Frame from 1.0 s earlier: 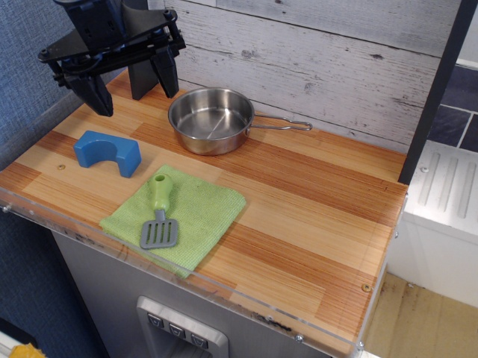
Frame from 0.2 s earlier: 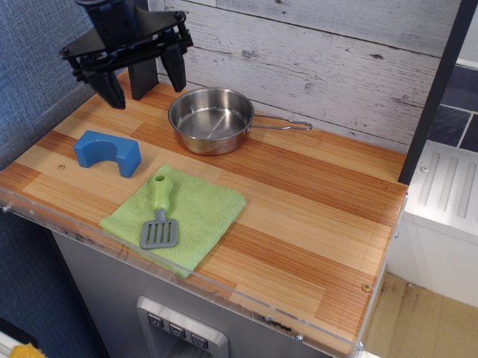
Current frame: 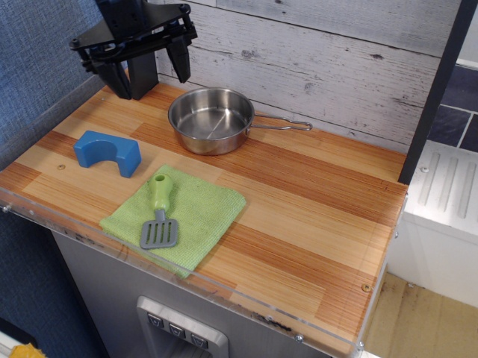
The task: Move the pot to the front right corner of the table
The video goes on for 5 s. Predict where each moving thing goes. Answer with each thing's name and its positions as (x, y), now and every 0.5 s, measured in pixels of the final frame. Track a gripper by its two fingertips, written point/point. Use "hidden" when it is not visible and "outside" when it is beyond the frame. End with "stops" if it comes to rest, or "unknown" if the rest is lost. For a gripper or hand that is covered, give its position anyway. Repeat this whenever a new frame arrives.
steel pot with wire handle: (213, 122) (213, 122) (213, 122) (214, 118) (215, 115) (220, 113) (241, 116) (261, 119) (285, 176) (295, 223) (296, 246)
black robot gripper: (127, 98)/(184, 81) (132, 98)/(184, 83) (140, 120)/(187, 110) (152, 123)/(185, 115) (163, 126)/(183, 120) (174, 129)/(184, 125) (186, 132)/(198, 129) (197, 136)/(212, 133) (218, 185)/(232, 186) (229, 224)/(241, 227) (232, 245)/(245, 249)

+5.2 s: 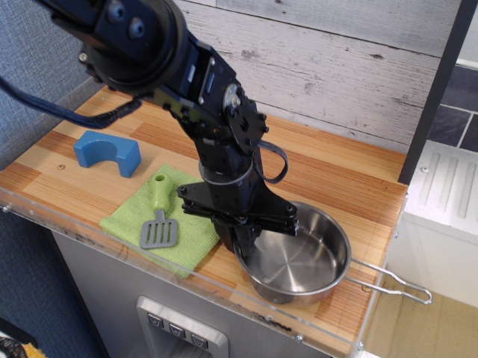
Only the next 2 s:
black robot gripper: (233, 252)/(246, 256) (229, 254)/(250, 259) (223, 240)/(255, 245) (211, 199)/(260, 205) (200, 158)/(266, 166)

